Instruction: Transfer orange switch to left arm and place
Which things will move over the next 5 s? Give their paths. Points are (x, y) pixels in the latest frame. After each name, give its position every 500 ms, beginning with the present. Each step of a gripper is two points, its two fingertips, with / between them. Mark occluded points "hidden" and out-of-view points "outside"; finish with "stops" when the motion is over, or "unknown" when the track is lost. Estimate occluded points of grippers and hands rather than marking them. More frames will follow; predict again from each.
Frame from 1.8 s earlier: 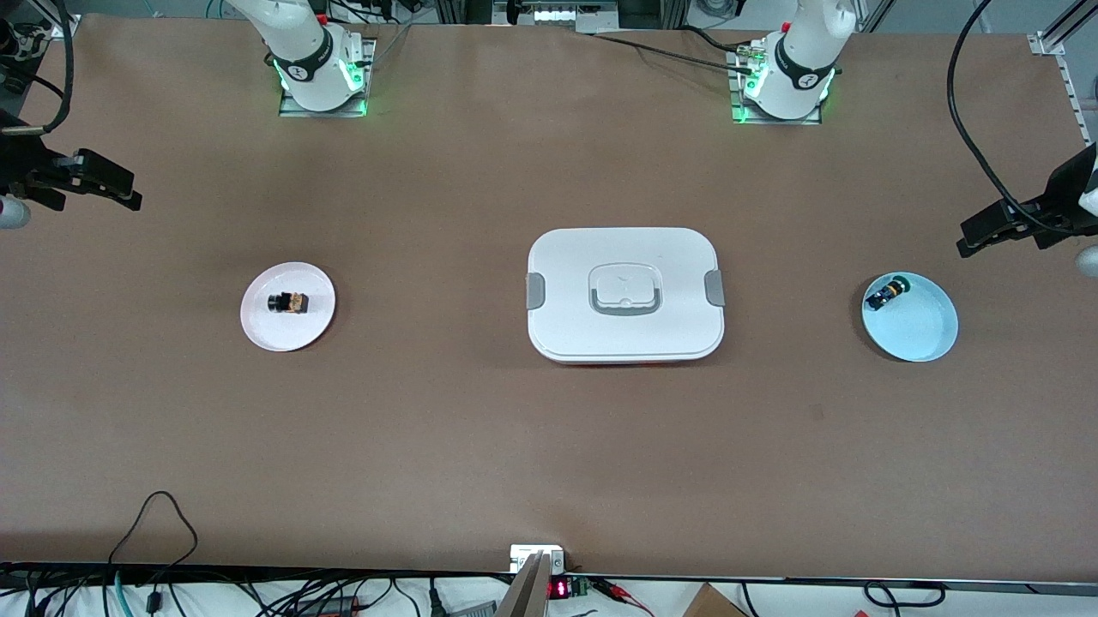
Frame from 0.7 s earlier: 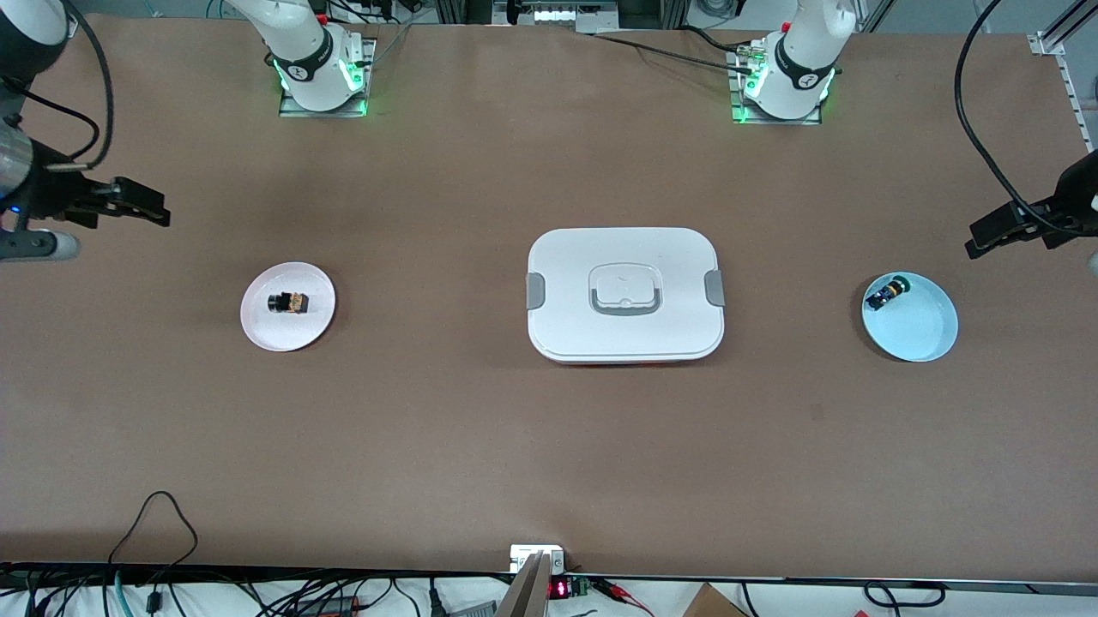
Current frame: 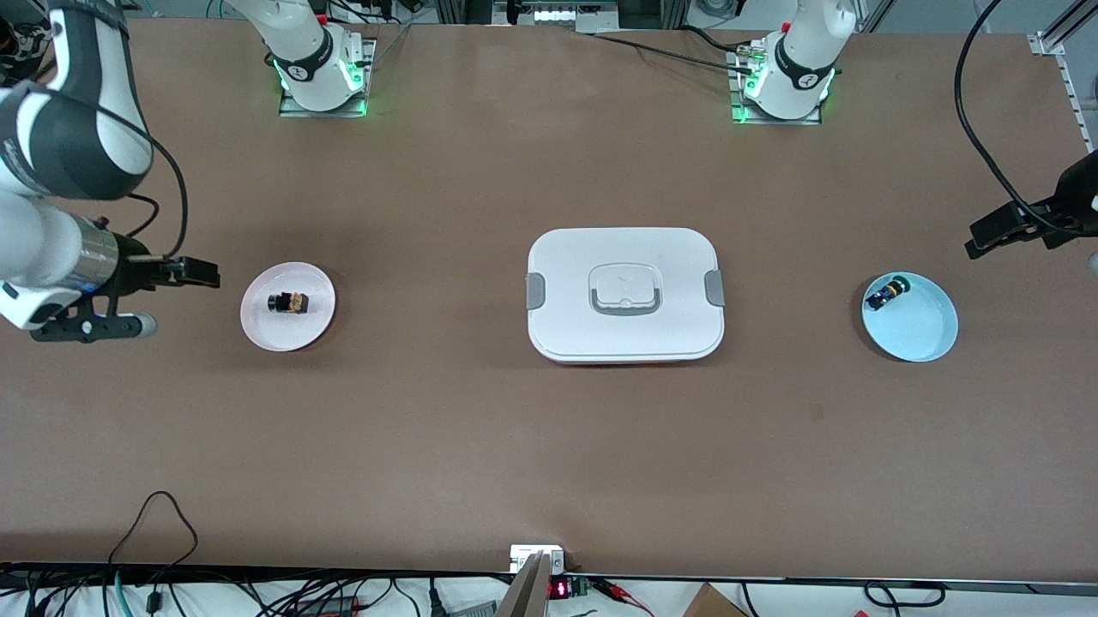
orange and black switch: (288, 303) (288, 303) (288, 303) (288, 303) (288, 303) (288, 303) (288, 303) (288, 303) (284, 300) (274, 293) (264, 285)
robot's left gripper: (971, 252)/(1042, 243) (973, 252)/(1044, 243) (982, 258)/(1053, 248) (992, 258)/(1062, 247) (991, 273)/(1061, 261) (1000, 279)/(1069, 266) (993, 284)/(1061, 272) stops
robot's right gripper: (155, 283)/(214, 281) (181, 303)/(236, 301) (205, 308)/(256, 306) (229, 312)/(277, 310) (245, 305)/(291, 303) (259, 303)/(302, 301) (264, 303)/(307, 301) (273, 305)/(305, 301) (268, 306)/(301, 301) (248, 303)/(284, 295) (243, 295)/(282, 282)

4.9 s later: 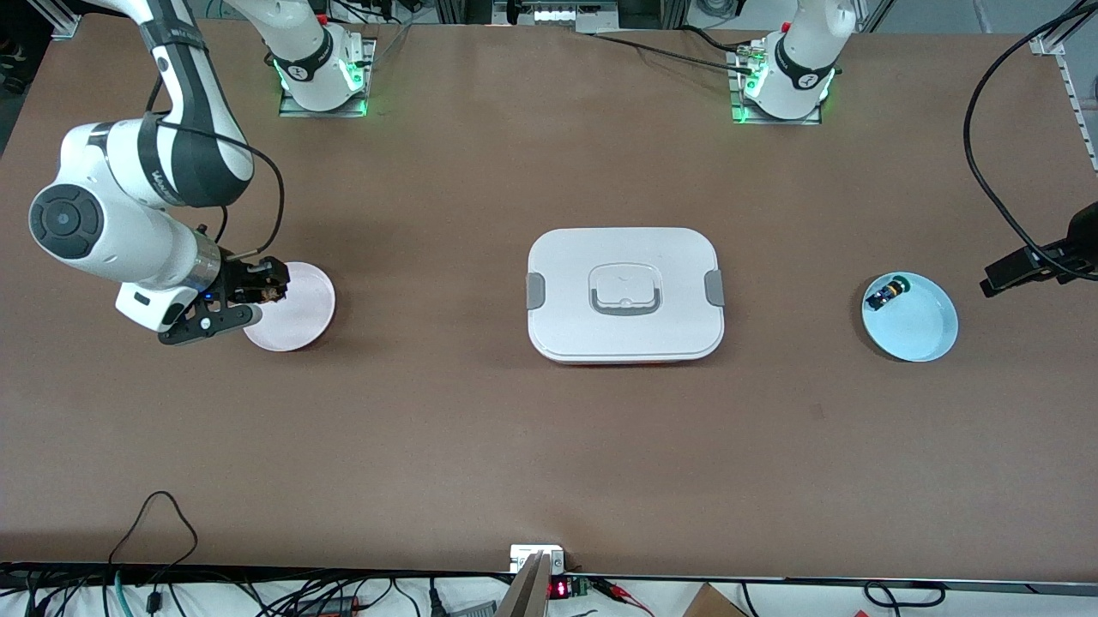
orange and black switch: (264, 286) (264, 281) (270, 278) (279, 275) (302, 268) (354, 256) (405, 243) (449, 230) (472, 222) stops
robot's left gripper: (987, 290)/(1055, 279) (991, 290)/(1060, 279) (980, 290)/(1049, 281) (950, 281)/(1011, 274) (904, 266)/(956, 264) (794, 246)/(816, 247) (639, 245)/(656, 246) (560, 246)/(570, 238) (488, 219)/(499, 216) (469, 205)/(481, 204) (463, 212)/(469, 211)
robot's right gripper: (242, 297)/(280, 286) (247, 297)/(283, 276) (259, 296)/(290, 266) (271, 292)/(292, 254) (301, 288)/(312, 244) (354, 274)/(356, 229) (421, 259)/(416, 213) (459, 254)/(452, 206) (485, 238)/(476, 190) stops

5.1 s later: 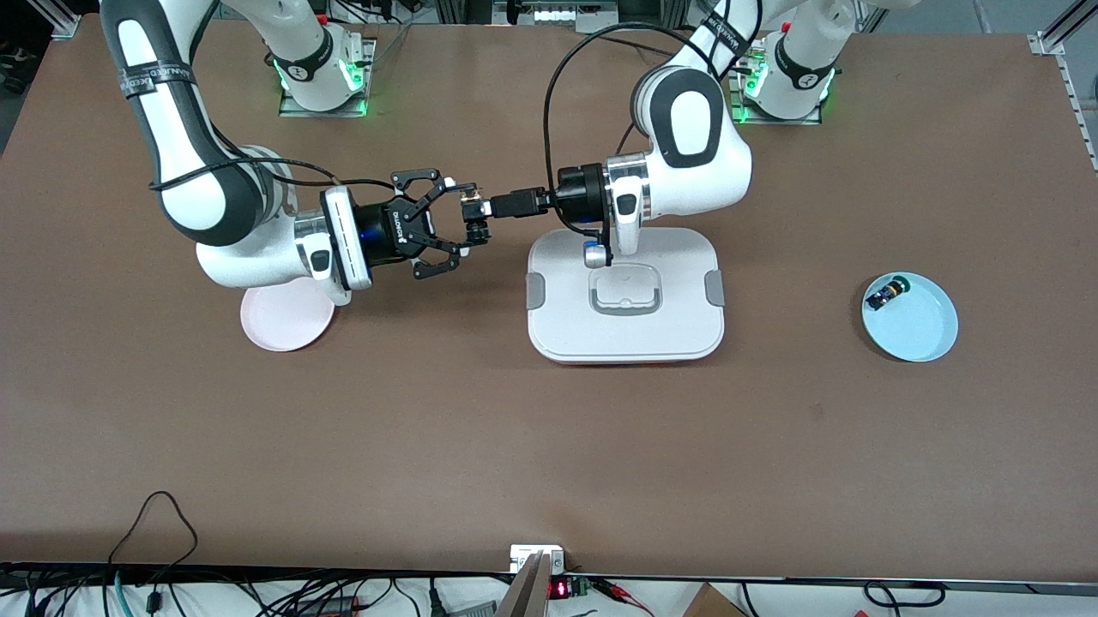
orange and black switch: (475, 221) (485, 225) (590, 254) (694, 284) (792, 298) (889, 309) (920, 314) stops
robot's left gripper: (463, 212)/(469, 211) (468, 215)/(473, 215) (557, 257)/(561, 259) (681, 279)/(690, 282) (804, 286)/(821, 288) (889, 298)/(911, 299) (909, 316)/(930, 318) (914, 316)/(935, 318) (927, 324)/(971, 327) (920, 332)/(972, 337) (901, 331)/(956, 341)
robot's right gripper: (487, 236)/(477, 188) (488, 240)/(478, 187) (482, 242)/(468, 177) (449, 245)/(433, 179) (409, 248)/(394, 193) (350, 244)/(360, 213) (283, 243)/(320, 232) (207, 250)/(264, 245) (102, 259)/(168, 261) (76, 231)/(143, 235) (86, 223)/(151, 228)

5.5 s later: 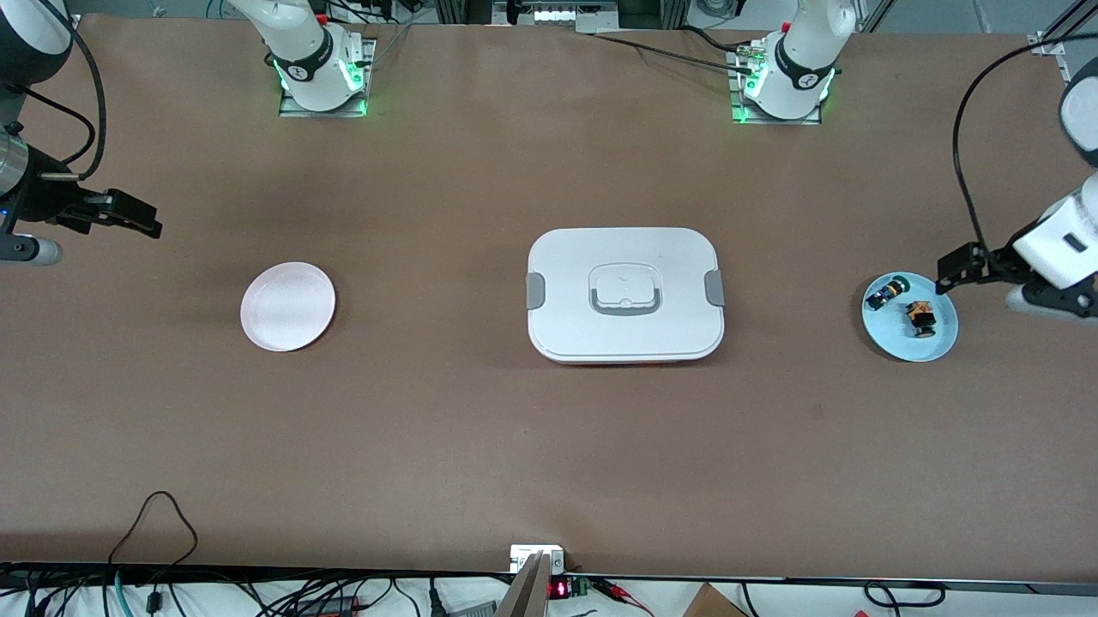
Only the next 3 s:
robot's left gripper: (940, 290)/(1004, 302) (959, 242)/(1027, 242) (954, 225)/(1022, 220) (952, 224)/(1020, 218) (975, 229)/(1043, 221) (965, 238)/(1034, 231) (956, 238)/(1026, 233)

